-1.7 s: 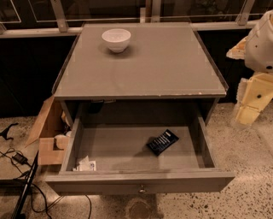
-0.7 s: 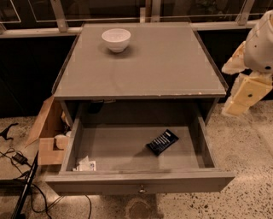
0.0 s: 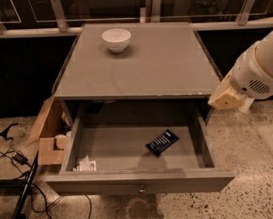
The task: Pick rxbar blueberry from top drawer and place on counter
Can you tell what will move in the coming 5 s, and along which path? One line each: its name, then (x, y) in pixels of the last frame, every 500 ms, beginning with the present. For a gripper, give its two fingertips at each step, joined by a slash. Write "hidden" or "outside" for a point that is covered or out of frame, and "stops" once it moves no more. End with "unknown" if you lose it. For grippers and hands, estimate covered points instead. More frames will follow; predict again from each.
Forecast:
robot gripper with yellow fingers: (210, 104)/(215, 95) (200, 112)/(205, 105) (197, 114)/(202, 108) (195, 125)/(200, 118) (193, 132)/(199, 125) (191, 136)/(197, 130) (189, 140)/(195, 135) (181, 145)/(186, 139) (171, 149)/(181, 139) (161, 154)/(180, 136) (154, 158)/(183, 133)

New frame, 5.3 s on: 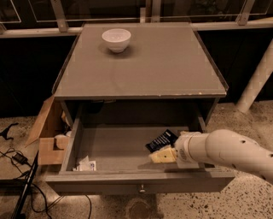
robot gripper with yellow fingers: (150, 157)/(180, 133) (146, 158)/(177, 132) (144, 158)/(175, 131) (143, 158)/(174, 131) (145, 157)/(176, 131) (147, 157)/(178, 131) (145, 158)/(177, 132) (144, 157)/(175, 132) (145, 154)/(168, 135) (147, 151)/(161, 139) (151, 147)/(159, 141)

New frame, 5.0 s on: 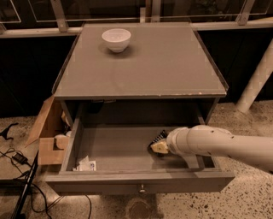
dark blue RXBAR snack bar: (161, 143) (161, 143) (161, 143) (160, 137) (159, 133) (158, 130) (156, 115) (156, 95) (151, 77) (145, 71) (144, 72)
robot gripper with yellow fingers: (151, 147)/(159, 141) (152, 148)/(159, 140) (152, 149)/(159, 139) (151, 145)/(157, 131) (150, 142)/(156, 124) (149, 139)/(156, 121) (146, 125)/(153, 106) (147, 106)/(153, 86) (142, 86)/(149, 68) (137, 80)/(144, 64) (136, 80)/(143, 64)

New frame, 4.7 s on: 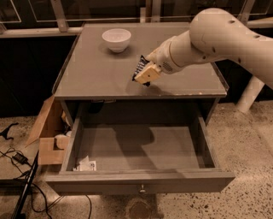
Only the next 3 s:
dark blue RXBAR snack bar: (144, 71) (144, 72) (144, 74) (144, 76) (145, 76) (144, 76) (144, 79)
robot gripper with yellow fingers: (136, 80)/(142, 63) (136, 80)/(143, 64) (136, 81)/(143, 67) (136, 83)/(143, 68) (136, 83)/(144, 68) (136, 84)/(146, 67) (134, 89)/(152, 63)

